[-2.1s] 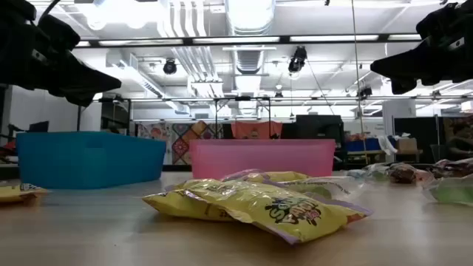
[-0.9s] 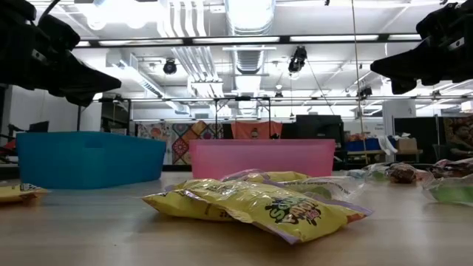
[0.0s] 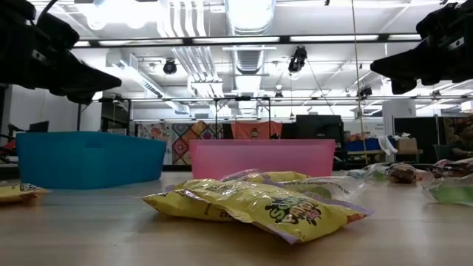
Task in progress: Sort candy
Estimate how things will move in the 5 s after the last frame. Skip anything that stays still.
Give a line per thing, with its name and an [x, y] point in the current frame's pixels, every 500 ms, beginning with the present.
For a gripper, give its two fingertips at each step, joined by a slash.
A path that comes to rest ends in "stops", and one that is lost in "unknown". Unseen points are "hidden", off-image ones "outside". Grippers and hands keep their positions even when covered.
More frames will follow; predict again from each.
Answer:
robot's left gripper: [119, 82]/[119, 82] [121, 37]/[121, 37] outside [64, 1]/[64, 1] outside outside outside outside outside outside [97, 30]/[97, 30]
robot's right gripper: [373, 75]/[371, 76] [371, 73]/[370, 75] [376, 64]/[375, 68] [382, 59]/[381, 63] [386, 57]/[385, 61] [387, 60]/[386, 64] [387, 67]/[386, 71] stops

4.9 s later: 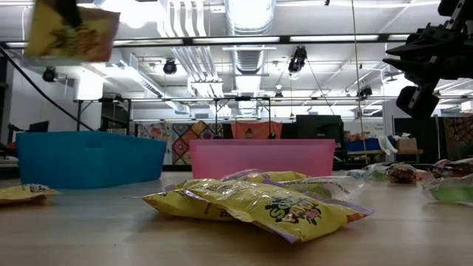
yellow Sour Patch candy bag: [72, 32] [98, 88] [114, 121] hidden hidden hidden hidden hidden hidden hidden hidden
brown wrapped candy bar: [402, 173] [402, 173] [402, 173] [402, 173] [402, 173] [402, 173] [402, 173] [402, 173] [400, 171] [399, 169] [382, 148]
robot's left gripper: [82, 27]/[82, 27] [117, 84]/[117, 84] [113, 123]/[113, 122] [108, 115]/[115, 111] [154, 59]/[153, 52] [155, 73]/[155, 69] [152, 76]/[152, 71] stops
robot's right gripper: [387, 67]/[385, 71] [382, 69]/[380, 73] [371, 75]/[371, 78] [370, 75]/[370, 78] [368, 76]/[368, 80] [377, 118]/[378, 120] [407, 129]/[406, 130] [401, 137]/[397, 138] [413, 161]/[403, 160] [413, 179]/[407, 177] [400, 150]/[400, 150]

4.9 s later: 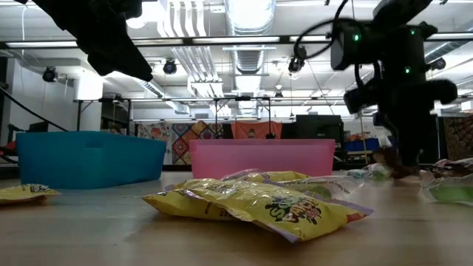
brown wrapped candy bar: [395, 163] [329, 92] [276, 95] [277, 130] [282, 140] hidden hidden hidden hidden hidden hidden
robot's left gripper: [150, 78]/[149, 73] [151, 77]/[151, 73] [154, 54]/[154, 47] [142, 44]/[142, 37] [140, 49]/[141, 42] [141, 53]/[141, 47] [163, 68]/[163, 63] [188, 76]/[188, 71] [214, 107]/[215, 103] [224, 142]/[230, 146] [231, 154]/[239, 160]
robot's right gripper: [406, 162]/[406, 162] [331, 95]/[331, 96] [283, 103]/[283, 104] [288, 138]/[289, 138] [294, 145]/[294, 145] [291, 142]/[294, 141] [288, 89]/[290, 89] [321, 45]/[321, 50] [340, 37]/[338, 46] [343, 50]/[340, 59] [338, 52]/[336, 60]

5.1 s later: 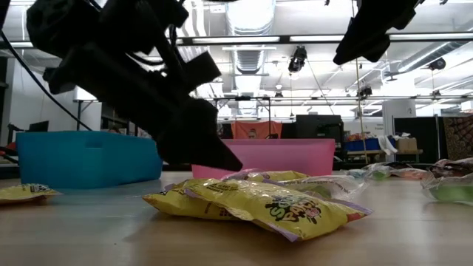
green candy in clear wrapper: [246, 178] [246, 178] [248, 179] [251, 146] [248, 70] [254, 99] [265, 120] hidden hidden hidden hidden
robot's left gripper: [230, 160]/[238, 166] [230, 164]/[235, 168] [237, 178]/[242, 182] [244, 138]/[244, 138] [242, 71]/[242, 71] [249, 85]/[249, 85] [259, 117]/[259, 117] [257, 118]/[259, 118] [256, 102]/[259, 101] [244, 32]/[245, 29] [217, 19]/[219, 15]
robot's right gripper: [339, 54]/[336, 61] [338, 55]/[336, 62] [337, 57]/[335, 64] [337, 57]/[336, 64] [339, 62]/[337, 69] [342, 69]/[340, 75] [344, 71]/[341, 77] [344, 71]/[342, 77] [340, 72]/[340, 78] [343, 75]/[344, 81] [464, 95]/[465, 100]

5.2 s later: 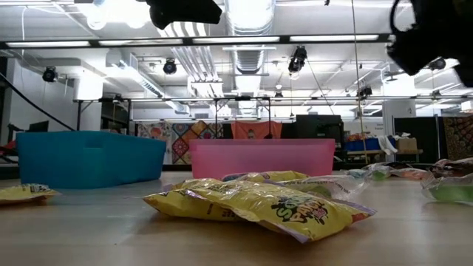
brown wrapped candy bar: hidden hidden hidden hidden hidden hidden [342, 87] [269, 104] [268, 133] hidden hidden
robot's left gripper: [217, 19]/[219, 15] [216, 22]/[218, 18] [215, 25]/[216, 21] [215, 25]/[216, 21] [216, 31]/[217, 27] [214, 31]/[215, 28] [184, 31]/[184, 27] [160, 25]/[159, 19] [149, 28]/[147, 22] [150, 33]/[149, 27] [146, 37]/[145, 31]
robot's right gripper: outside outside outside outside outside outside [319, 76]/[321, 78] [260, 106]/[261, 106] [281, 143]/[282, 142] [282, 143]/[283, 140] [281, 104]/[283, 105]

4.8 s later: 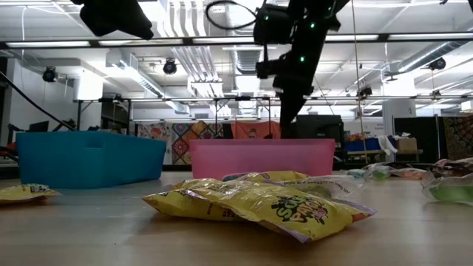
yellow Sour Patch candy bag: [21, 194] [21, 194] [21, 194] [21, 194] [21, 194] [22, 194] [29, 193] [30, 151] [56, 75] [112, 55] [121, 89]
robot's left gripper: [149, 35]/[148, 29] [120, 39]/[116, 29] outside outside outside outside [7, 208]/[6, 214] [2, 164]/[2, 164] [61, 28]/[61, 28] [128, 51]/[128, 51] [119, 94]/[119, 94]
robot's right gripper: [282, 127]/[284, 125] [289, 71]/[289, 75] [309, 49]/[305, 58] [310, 50]/[306, 58] [318, 49]/[313, 58] [321, 48]/[316, 57] [323, 46]/[317, 56] stops

